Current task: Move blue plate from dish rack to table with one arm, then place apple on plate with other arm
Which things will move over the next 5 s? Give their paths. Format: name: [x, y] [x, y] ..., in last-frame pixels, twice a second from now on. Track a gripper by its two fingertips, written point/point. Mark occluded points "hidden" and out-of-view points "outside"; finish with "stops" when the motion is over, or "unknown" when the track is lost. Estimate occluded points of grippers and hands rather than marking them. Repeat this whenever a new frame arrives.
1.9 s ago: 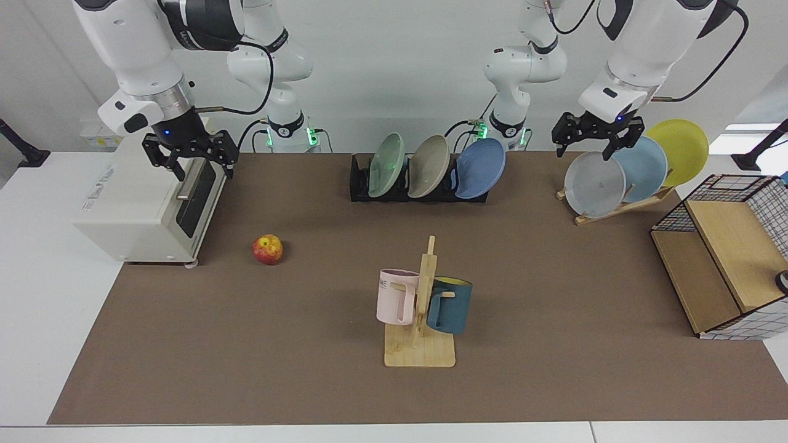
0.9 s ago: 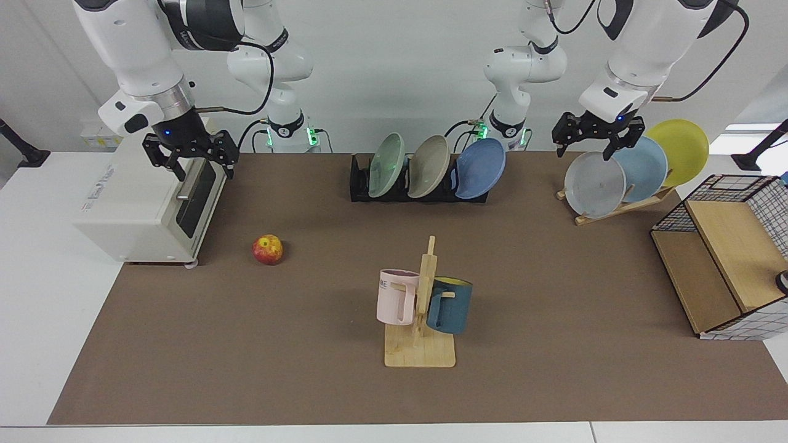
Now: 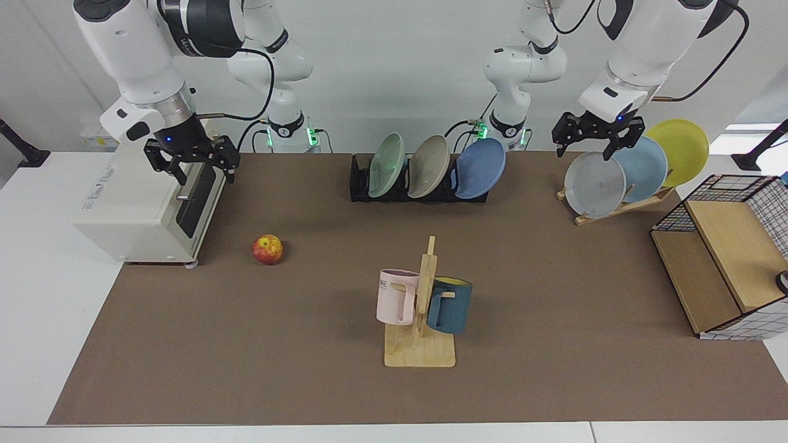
robot's right gripper: [186, 183]/[231, 181] [186, 189]/[231, 187] [195, 200]/[240, 197] [211, 219]/[253, 215] [222, 222]/[263, 219] [236, 229]/[274, 227] [248, 241]/[284, 238] [254, 253]/[287, 251] [256, 255]/[286, 254] [257, 256]/[284, 255] [249, 248]/[277, 247]

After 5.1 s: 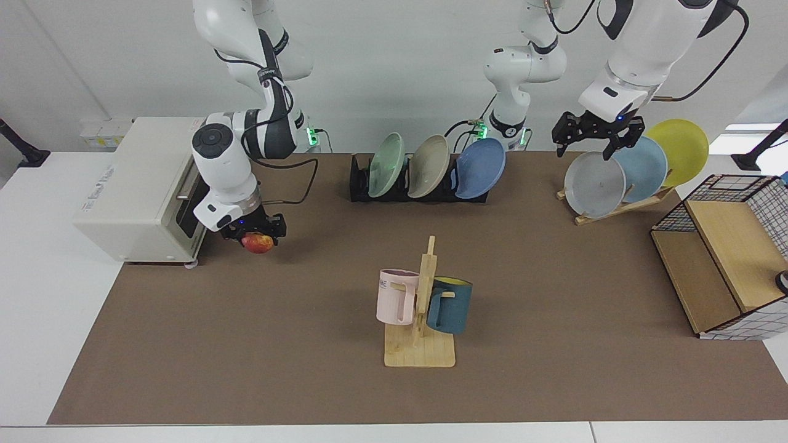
red apple: [257, 240] [248, 225] [238, 197] [232, 178] stops
blue plate: [479, 169] [479, 169] [479, 169] [479, 169] [479, 169] [479, 169] [479, 169] [478, 169] [480, 165] [500, 155] [486, 184]
robot's left gripper: [560, 155]/[603, 158] [560, 155]/[603, 158] [560, 155]/[603, 158] [560, 154]/[603, 156] [561, 151]/[604, 153] [531, 138]/[569, 143] [492, 151]/[522, 157] [492, 158]/[503, 160] [499, 156]/[503, 156] [526, 141]/[530, 141] [518, 176]/[521, 176]
robot's right gripper: [246, 245]/[275, 244] [237, 230]/[267, 229] [226, 202]/[259, 201] [220, 182]/[253, 181] stops

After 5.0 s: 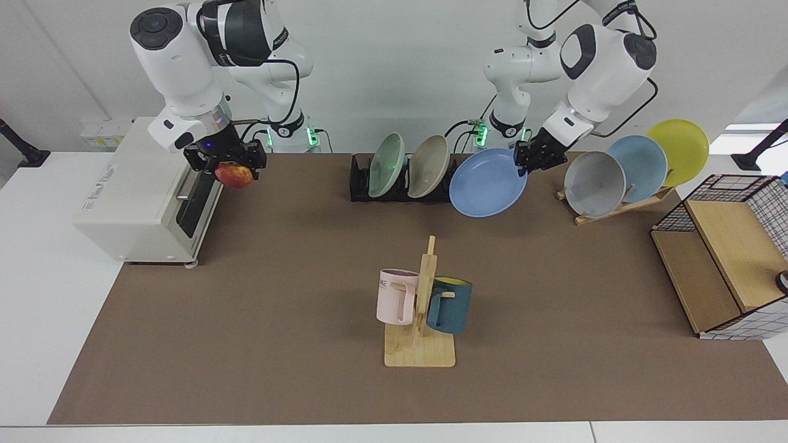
red apple: [234, 174] [234, 174] [235, 174] [251, 175] [286, 184] [339, 193] [386, 204] [416, 218] [416, 231] stops
blue plate: [488, 182] [444, 233] [416, 241] stops
robot's left gripper: [519, 174]/[522, 175] [474, 229]/[476, 230] [441, 231]/[453, 235] [451, 231]/[473, 237] [505, 192]/[534, 197] [533, 169]/[575, 174] [539, 169]/[581, 173] [544, 169]/[587, 173] [547, 164]/[591, 167] stops
robot's right gripper: [222, 180]/[256, 178] [222, 180]/[256, 178] [224, 180]/[257, 178] [240, 181]/[272, 178] [277, 190]/[309, 188] [327, 199]/[357, 198] [372, 208]/[401, 210] [403, 221]/[430, 224] [403, 234]/[429, 238] [404, 233]/[435, 238] [382, 226]/[417, 230]

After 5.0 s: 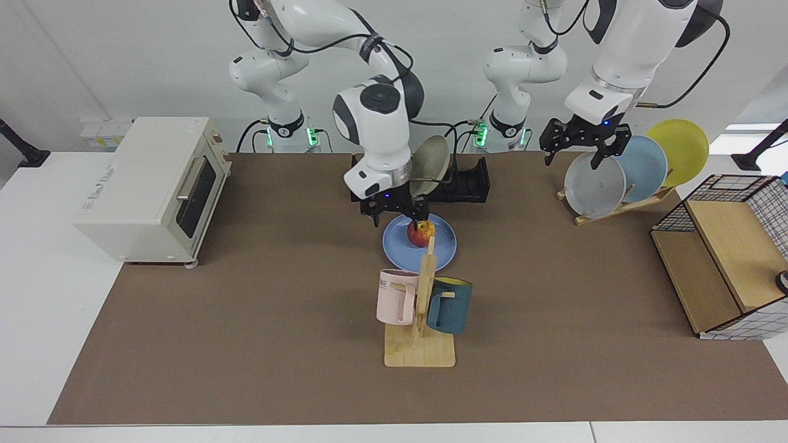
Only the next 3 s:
robot's right gripper: [378, 225]/[414, 228] [282, 217]/[323, 215] [219, 197]/[262, 193] [200, 182]/[244, 179] [197, 181]/[241, 178] [185, 180]/[229, 179] [194, 179]/[238, 177]

